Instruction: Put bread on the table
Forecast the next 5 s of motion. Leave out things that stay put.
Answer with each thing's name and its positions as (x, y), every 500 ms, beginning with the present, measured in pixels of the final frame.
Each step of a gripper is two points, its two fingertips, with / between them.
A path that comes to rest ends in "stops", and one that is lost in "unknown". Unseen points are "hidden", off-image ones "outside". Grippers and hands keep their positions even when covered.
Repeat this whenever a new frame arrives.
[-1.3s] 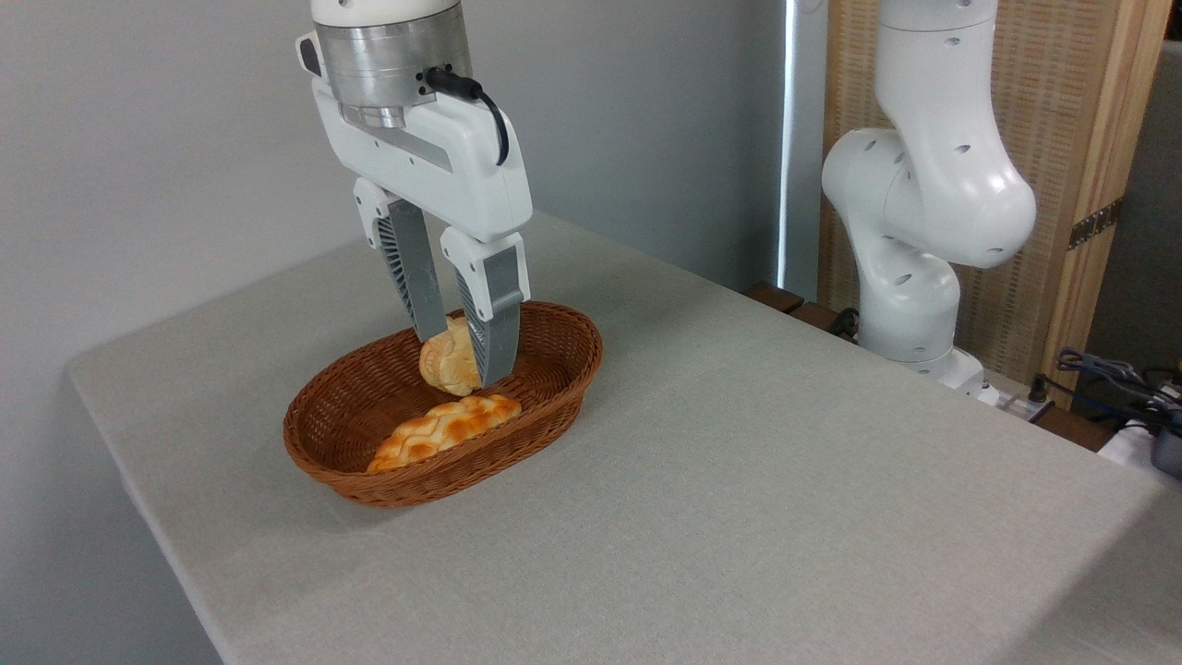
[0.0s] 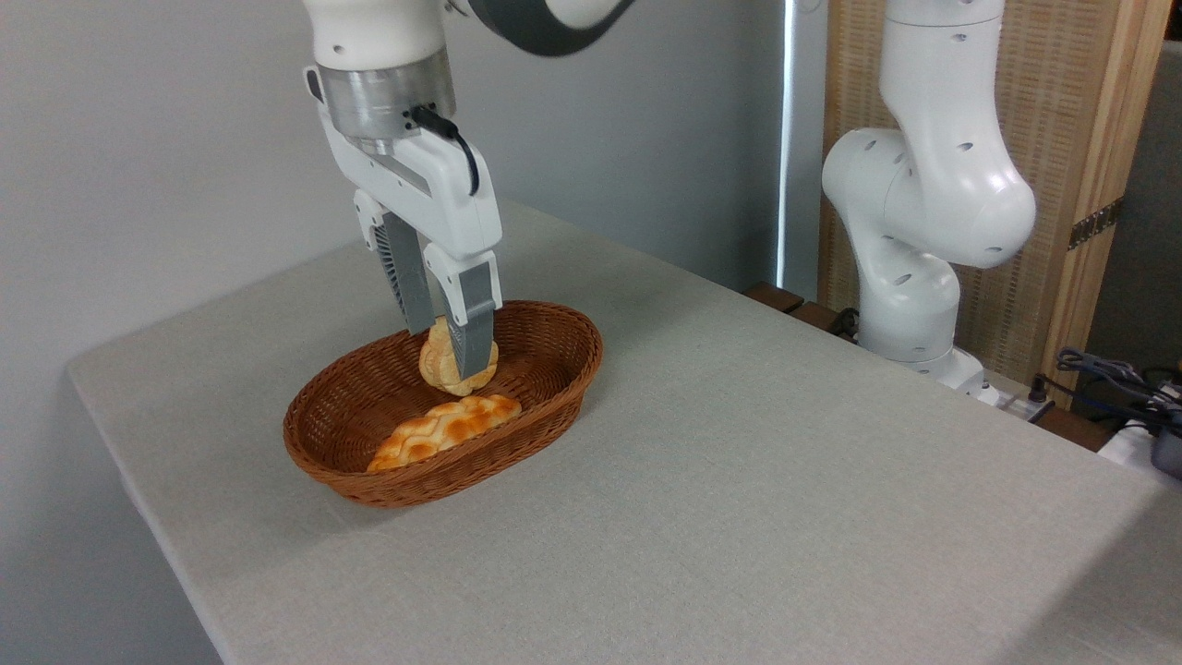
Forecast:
round pale bread roll: (458, 357) (458, 357) (458, 357) (458, 357) (460, 359) (463, 368) (470, 405) (477, 443) (466, 474) (441, 500) (427, 515)
robot gripper: (421, 331)/(471, 375) (433, 310)/(473, 352) (440, 311)/(474, 351) (440, 344)/(473, 384) (445, 348)/(469, 380) (450, 358)/(467, 385) (453, 394)/(475, 423) (457, 429)/(483, 461) (451, 437)/(485, 478) (439, 427)/(484, 479) (426, 388)/(479, 443)

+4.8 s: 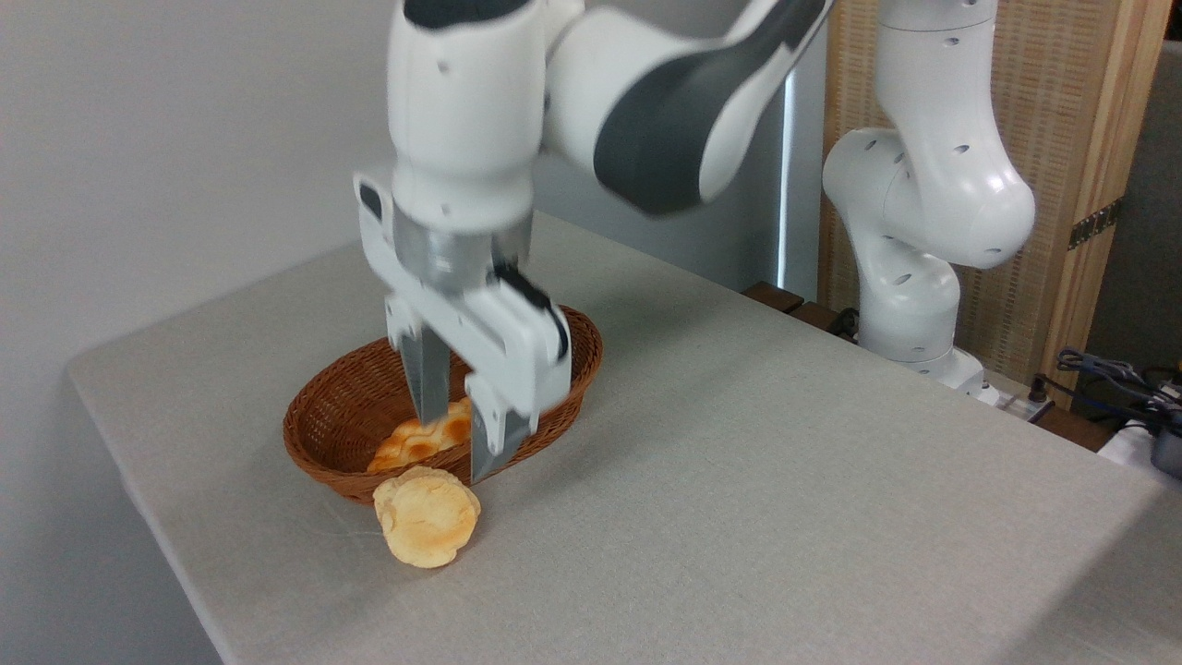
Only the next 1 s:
robot gripper: (432, 421)/(484, 480) (416, 338)/(471, 386) (423, 345)/(482, 392)

